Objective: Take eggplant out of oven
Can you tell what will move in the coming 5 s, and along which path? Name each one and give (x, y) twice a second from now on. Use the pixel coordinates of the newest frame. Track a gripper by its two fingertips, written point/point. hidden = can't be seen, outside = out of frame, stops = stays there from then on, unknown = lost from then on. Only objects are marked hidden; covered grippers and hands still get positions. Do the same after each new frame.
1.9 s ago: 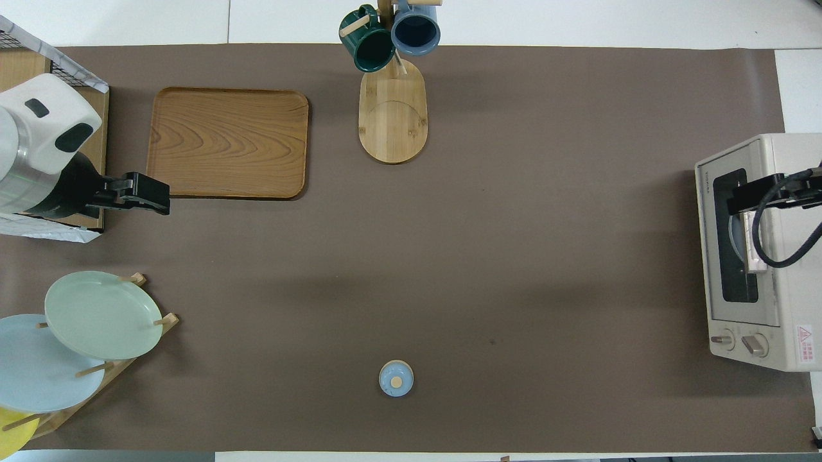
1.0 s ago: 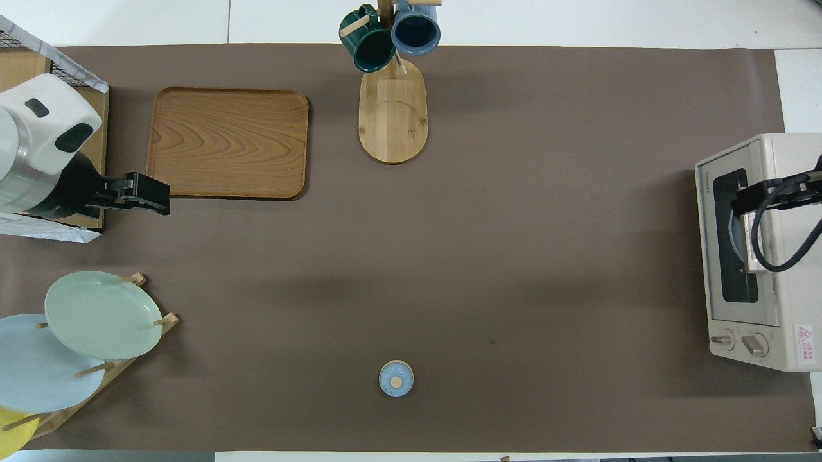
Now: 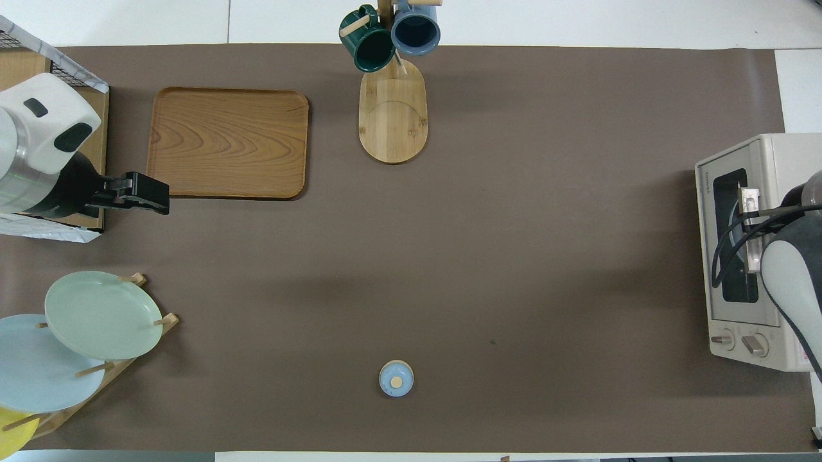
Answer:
toaster oven door: (737, 236) (732, 236) (699, 238) (674, 240) (664, 241) stops
light blue plate: (763, 234) (763, 234) hidden hidden (763, 234) (763, 234) hidden (731, 228) (731, 226) (720, 226) (676, 245)
robot's right gripper: (759, 227)/(759, 227) (749, 227)/(748, 227) (672, 229)/(671, 229) (628, 229)/(628, 229) (614, 232)/(613, 232) (599, 224)/(590, 224) (662, 229)/(645, 229) (698, 243)/(678, 243) (695, 242)/(676, 243) (685, 242)/(683, 243) (589, 228)/(588, 228)

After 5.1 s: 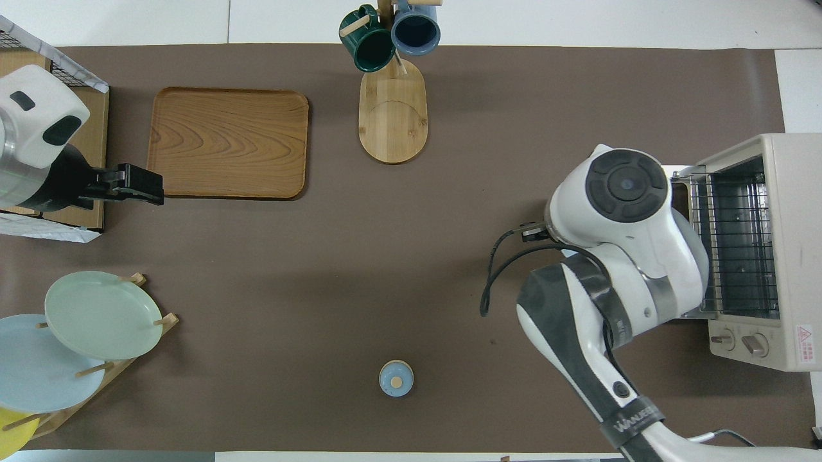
toaster oven door: (664, 241) (664, 241) (664, 241) (664, 241) (664, 241) (664, 241) (664, 241) (667, 240) (691, 239) (726, 237) (737, 236)
light blue plate: (660, 253) (486, 240) (415, 258) (412, 255) hidden (412, 255) stops
dark purple eggplant: hidden (505, 238) (429, 259) (419, 255) hidden (411, 255) (411, 255) (413, 255) (412, 253) (408, 248) (343, 202)
robot's left gripper: (155, 195)/(88, 200) (147, 193)/(80, 199) (147, 189)/(80, 195) (146, 184)/(80, 190) (185, 187)/(122, 190) (340, 196)/(286, 200) (417, 220)/(369, 225) (433, 237)/(388, 240) (433, 245)/(394, 250) (420, 243)/(403, 245) (365, 192)/(346, 196)
robot's right gripper: (554, 231)/(552, 231) (414, 240)/(413, 240) (366, 256)/(365, 256) (395, 235)/(370, 235) (492, 206)/(482, 207) (568, 219)/(567, 219) (614, 232)/(612, 233) (616, 234)/(613, 235) (658, 226)/(655, 227) (753, 221)/(748, 222) (767, 212)/(754, 215)

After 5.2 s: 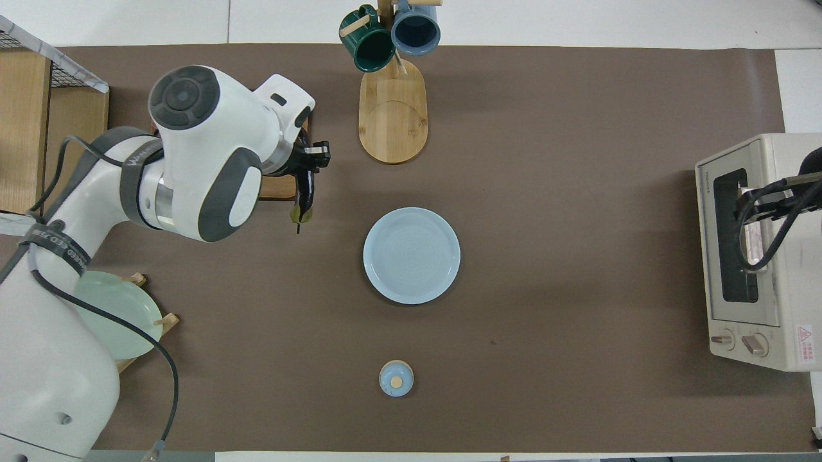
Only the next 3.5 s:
dark purple eggplant: (304, 176) (225, 140) (221, 131) (225, 137) stops
robot's left gripper: (314, 165)/(296, 168) (235, 132)/(218, 133) (231, 122)/(214, 123) (244, 124)/(206, 126) (213, 109)/(162, 114) (140, 149)/(70, 155) (141, 209)/(68, 214) (151, 197)/(80, 204)
robot's right gripper: (770, 212)/(742, 217) (798, 208)/(731, 219) (797, 221)/(728, 231) (808, 218)/(739, 228) (810, 216)/(740, 225) (794, 214)/(727, 223) (792, 208)/(726, 217) (794, 207)/(727, 216)

